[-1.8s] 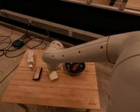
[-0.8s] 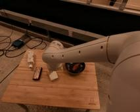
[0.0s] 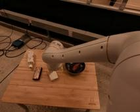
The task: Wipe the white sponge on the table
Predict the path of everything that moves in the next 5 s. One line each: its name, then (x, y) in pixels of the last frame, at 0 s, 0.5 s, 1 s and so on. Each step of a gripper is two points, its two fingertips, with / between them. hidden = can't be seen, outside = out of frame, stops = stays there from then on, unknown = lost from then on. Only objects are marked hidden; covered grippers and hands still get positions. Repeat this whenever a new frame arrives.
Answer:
robot's right gripper: (49, 74)/(62, 70) (49, 74)/(62, 70) (49, 74)/(62, 70) (49, 73)/(62, 69) (47, 77)/(59, 71) (46, 81)/(57, 75) (46, 78)/(57, 73) (48, 78)/(58, 73) (50, 78)/(58, 75) (53, 78)/(54, 77) (53, 76)/(54, 76)

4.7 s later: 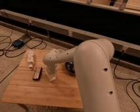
white sponge: (52, 77) (53, 76) (57, 80) (59, 84) (59, 88) (55, 88) (51, 85) (51, 81) (56, 79) (61, 82) (62, 86)
robot's right gripper: (53, 77)/(53, 77) (54, 76)/(54, 76) (58, 80)/(59, 80) (60, 83)/(61, 83) (61, 87)/(62, 87) (55, 89)/(56, 88) (50, 85)/(51, 85) (51, 81)/(52, 80) (57, 79)/(58, 79) (62, 82)/(63, 82) (62, 86)/(63, 86)

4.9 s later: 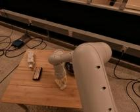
white sponge: (63, 86) (59, 87) (55, 86) (51, 84) (52, 81) (57, 79) (62, 79) (65, 82) hidden hidden hidden
robot's right gripper: (63, 86)/(63, 85) (59, 87)/(60, 87) (54, 87)/(55, 87) (50, 84)/(51, 83) (52, 81)/(53, 80) (57, 78)/(58, 77) (63, 78)/(64, 77) (66, 80)/(67, 80) (67, 83)/(67, 83) (64, 86)/(64, 86) (60, 88)/(60, 87)

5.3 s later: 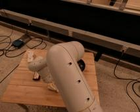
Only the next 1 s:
white sponge: (58, 89) (55, 88) (53, 87)
robot's right gripper: (57, 89)/(57, 88) (54, 88)/(54, 87) (52, 87)/(54, 83)

